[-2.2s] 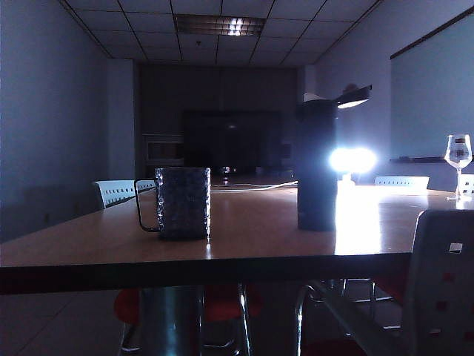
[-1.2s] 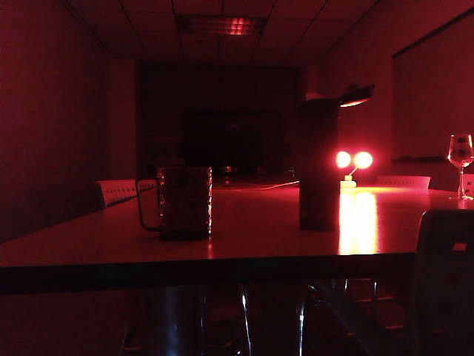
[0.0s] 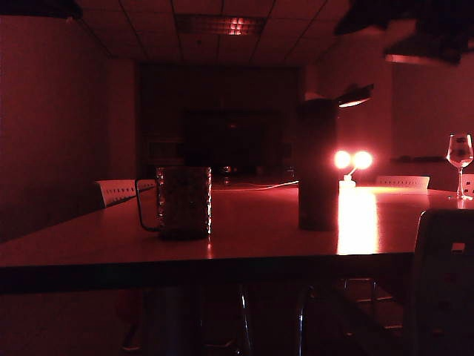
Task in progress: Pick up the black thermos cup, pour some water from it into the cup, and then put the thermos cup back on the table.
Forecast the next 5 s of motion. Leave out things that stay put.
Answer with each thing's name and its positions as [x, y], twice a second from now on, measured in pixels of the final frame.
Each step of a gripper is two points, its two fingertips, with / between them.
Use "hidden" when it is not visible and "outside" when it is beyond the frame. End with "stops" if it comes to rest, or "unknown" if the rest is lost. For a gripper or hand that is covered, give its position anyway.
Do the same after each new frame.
black thermos cup: [318, 162] [318, 162] [318, 162] [318, 162] [318, 162] [317, 162] [302, 156] [263, 137] [252, 157] stops
left gripper: [80, 16]/[77, 10] [80, 18]/[77, 12] [100, 44]/[98, 38] [122, 72]/[121, 67] [123, 72]/[121, 67] [123, 72]/[121, 67] [122, 69]/[121, 64] [121, 58]/[119, 53] [119, 65]/[118, 60] stops
right gripper: [335, 32]/[385, 57] [332, 95]/[376, 110] [317, 124]/[358, 134] [301, 137]/[343, 145] [298, 146]/[340, 150] [297, 148]/[337, 150] [282, 144]/[321, 142] [240, 134]/[275, 120] [231, 160]/[259, 134] [230, 162]/[256, 135] [232, 163]/[254, 134]

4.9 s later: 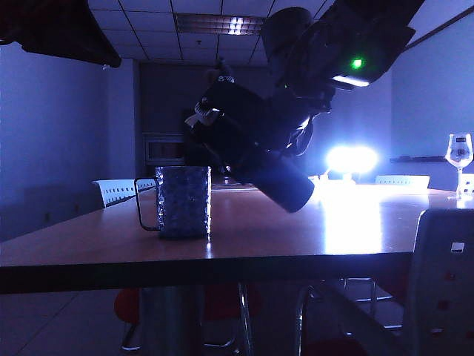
black thermos cup: [250, 156] [253, 153] [256, 151] [257, 144] [258, 142] stops
left gripper: [119, 65]/[118, 60] [119, 66]/[118, 61] [115, 80]/[114, 74] stops
right gripper: [230, 162]/[256, 134] [239, 167]/[250, 132] [244, 166]/[251, 131] [246, 161]/[251, 125] [247, 159]/[251, 123] stops

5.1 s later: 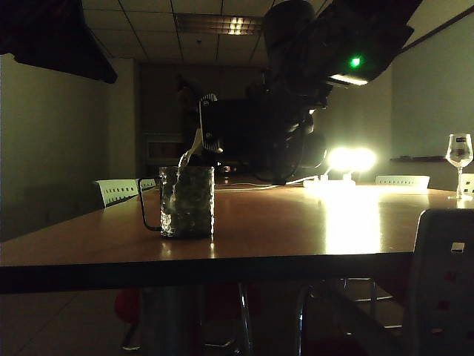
black thermos cup: [259, 140] [258, 141] [256, 142] [272, 128] [300, 104] [332, 92] [333, 105] [328, 123] [320, 129] [314, 151] [312, 164]
right gripper: [250, 159]/[252, 122] [246, 158]/[252, 122] [239, 154]/[255, 122] [252, 137]/[273, 108] [277, 109]/[305, 84] [310, 91]/[342, 74] [312, 99]/[347, 90] [309, 112]/[346, 110] [301, 118]/[338, 118] [295, 139]/[333, 140] [293, 149]/[331, 151]

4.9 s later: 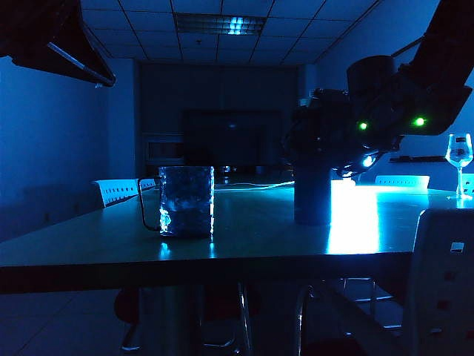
left gripper: [113, 85]/[114, 79] [113, 85]/[114, 79] [113, 84]/[115, 78] outside outside [7, 100]/[6, 93] [6, 105]/[5, 99] outside outside outside outside
right gripper: [294, 151]/[331, 152] [288, 139]/[334, 143] [297, 132]/[338, 145] outside outside [457, 106]/[470, 106] [460, 117]/[472, 119] [460, 117]/[472, 119] [462, 113]/[472, 115] [467, 105]/[473, 108] outside

